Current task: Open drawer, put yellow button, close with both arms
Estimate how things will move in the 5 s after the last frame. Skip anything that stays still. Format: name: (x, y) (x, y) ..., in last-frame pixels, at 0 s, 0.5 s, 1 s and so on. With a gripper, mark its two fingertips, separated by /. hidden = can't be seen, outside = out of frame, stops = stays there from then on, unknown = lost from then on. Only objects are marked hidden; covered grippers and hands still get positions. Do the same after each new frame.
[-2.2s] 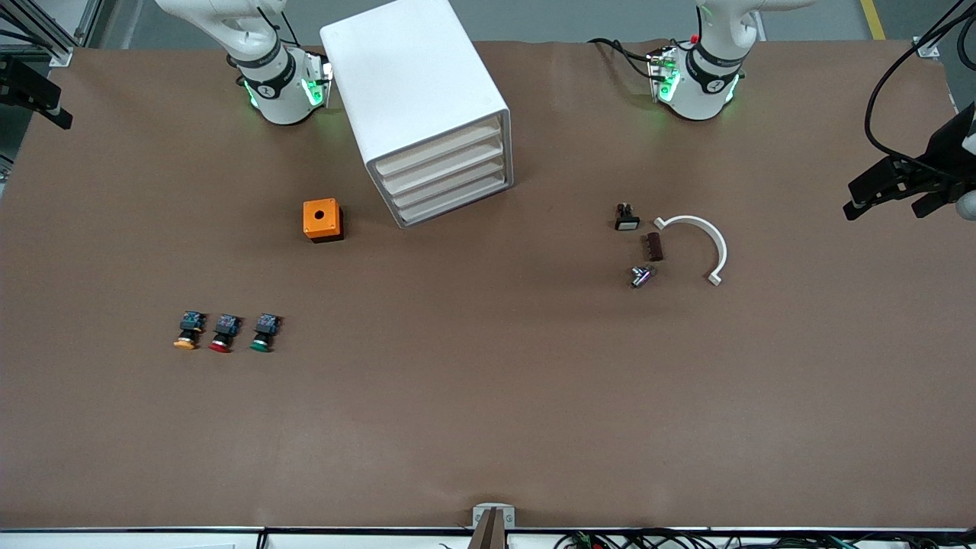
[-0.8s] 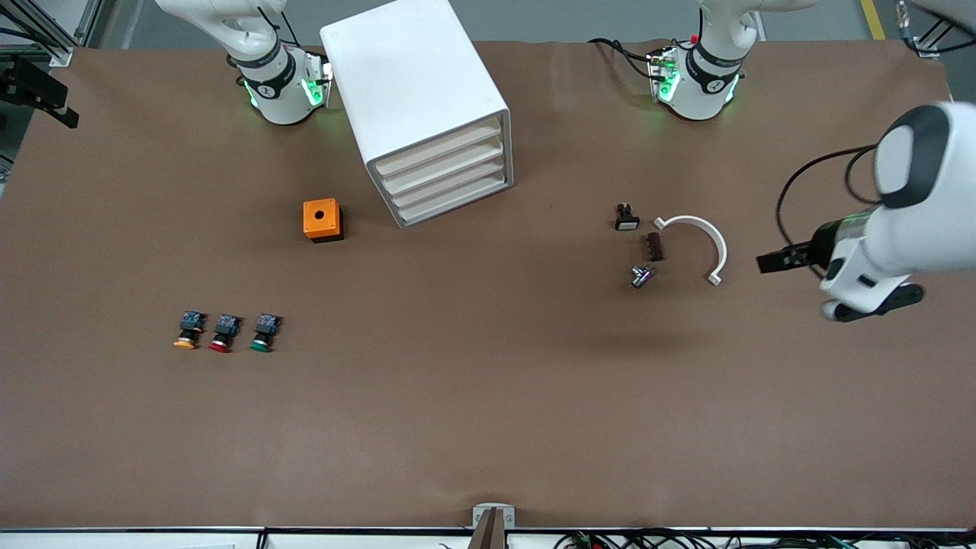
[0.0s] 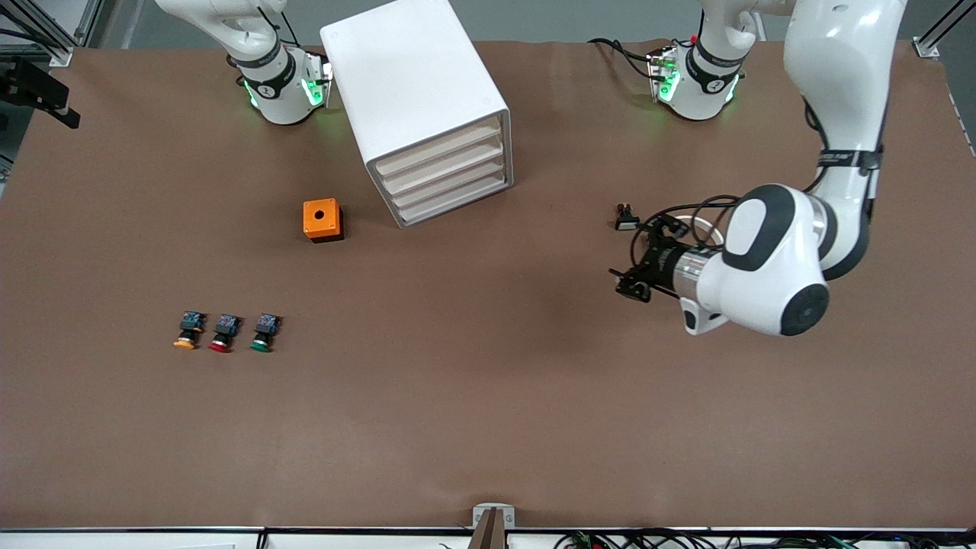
white drawer: (418, 102) (418, 102) (418, 102) (418, 102) (418, 102) (418, 102) (419, 106) (427, 123) (441, 152) (455, 180) (456, 183)
robot's left gripper: (614, 271)/(638, 229) (555, 231)/(564, 191) (523, 186)/(527, 153) (500, 154)/(503, 132) (488, 147)/(491, 131) (471, 139)/(472, 124) (464, 135)/(464, 131) (472, 152)/(472, 149) (494, 189)/(495, 186) (502, 203)/(503, 200) (500, 216)/(503, 197)
robot's right gripper: (6, 125)/(74, 123) (12, 126)/(79, 123) (12, 128)/(80, 125) (27, 144)/(92, 141) (54, 231)/(111, 231) (73, 279)/(125, 282) (131, 297)/(174, 302) (157, 306)/(196, 312) (165, 312)/(204, 318) (168, 317)/(206, 322) (183, 321)/(199, 323)

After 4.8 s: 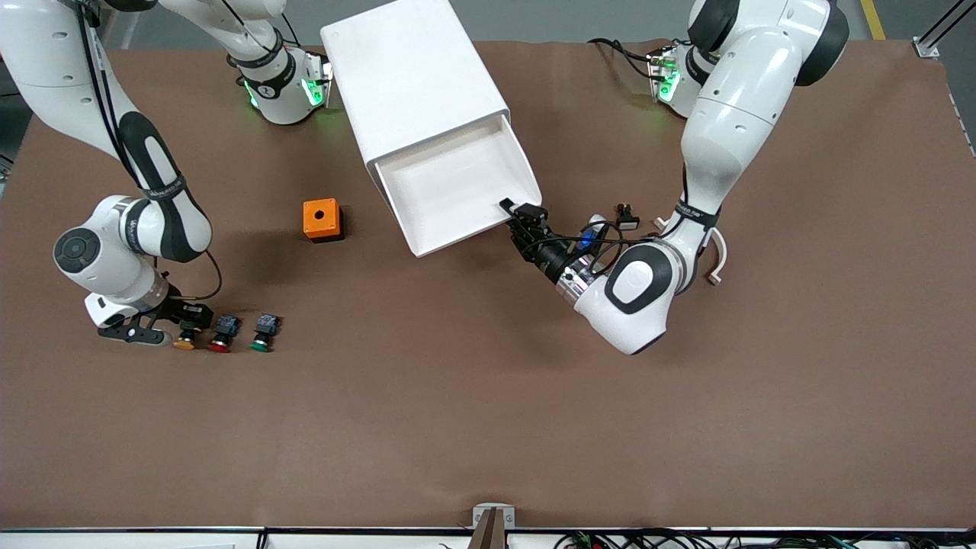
yellow push button: (189, 329) (189, 329) (182, 316) (241, 263) (301, 209) (374, 162) (423, 165) (453, 170) (462, 178) (471, 186) (471, 186)
robot's left gripper: (501, 209)/(501, 201) (502, 224)/(506, 195) (514, 234)/(524, 199) (531, 236)/(555, 198) (542, 260)/(575, 227) (537, 295)/(574, 266) (529, 302)/(569, 277) (516, 303)/(556, 278) (500, 289)/(542, 267) (489, 276)/(532, 256) (481, 265)/(523, 248)
robot's right gripper: (175, 319)/(204, 323) (183, 319)/(200, 321) (180, 300)/(197, 304) (230, 247)/(248, 256) (301, 183)/(318, 196) (390, 139)/(406, 153) (444, 145)/(458, 159) (466, 154)/(479, 167) (473, 159)/(488, 172) (468, 164)/(491, 180) (439, 165)/(485, 181)

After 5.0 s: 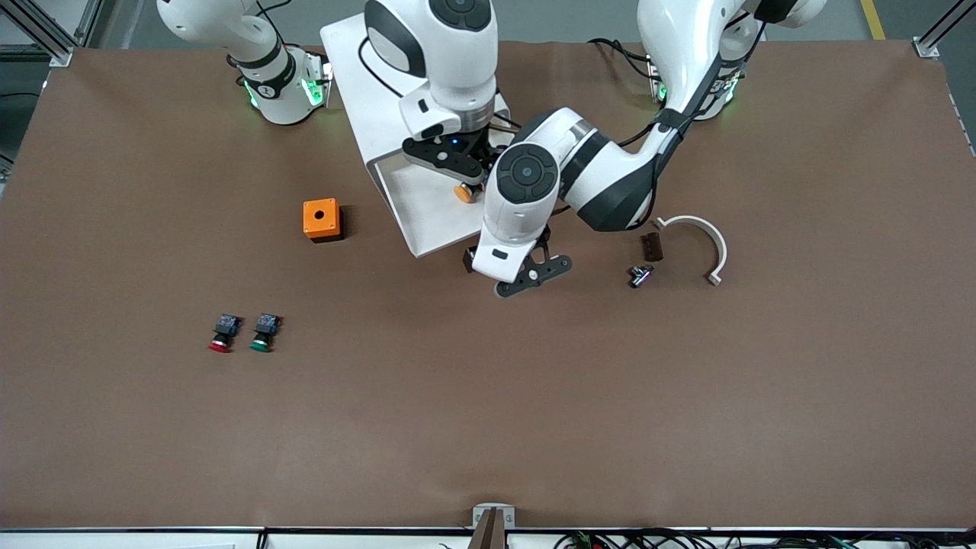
yellow push button: (471, 186) (470, 186) (462, 173) (455, 159) (447, 145) hidden hidden hidden hidden hidden hidden
white drawer: (456, 183) (456, 183) (449, 169) (442, 156) (434, 141) (424, 117) (418, 103) stops
robot's left gripper: (481, 266)/(524, 249) (469, 250)/(512, 235) (459, 237)/(502, 223) (445, 216)/(487, 202) (437, 202)/(478, 186) (426, 181)/(466, 165) (419, 168)/(459, 153) (419, 168)/(458, 153) (428, 189)/(470, 170) (491, 217)/(536, 202) (596, 214)/(645, 207)
robot's right gripper: (443, 165)/(488, 181) (363, 181)/(418, 180) (200, 225)/(260, 219) (64, 222)/(124, 222) (49, 214)/(110, 216) (18, 205)/(83, 208) outside/(53, 177) outside/(58, 159) (11, 150)/(74, 150) (11, 148)/(76, 148) (18, 148)/(85, 147)

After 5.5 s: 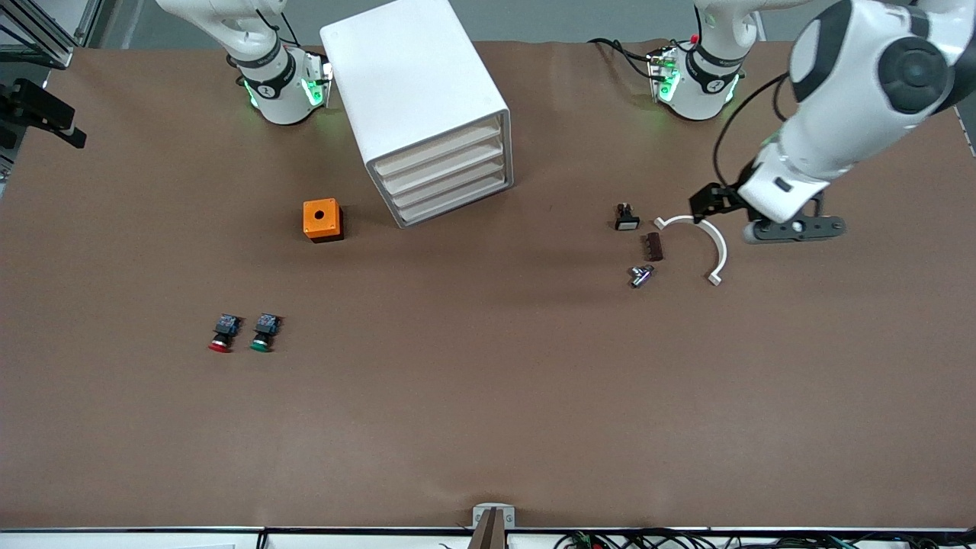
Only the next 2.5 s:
robot's left gripper: (696, 220)/(747, 217) (755, 227)/(809, 224) (787, 234)/(842, 230) (801, 244)/(856, 240) (817, 243)/(875, 237) (836, 217)/(897, 211)

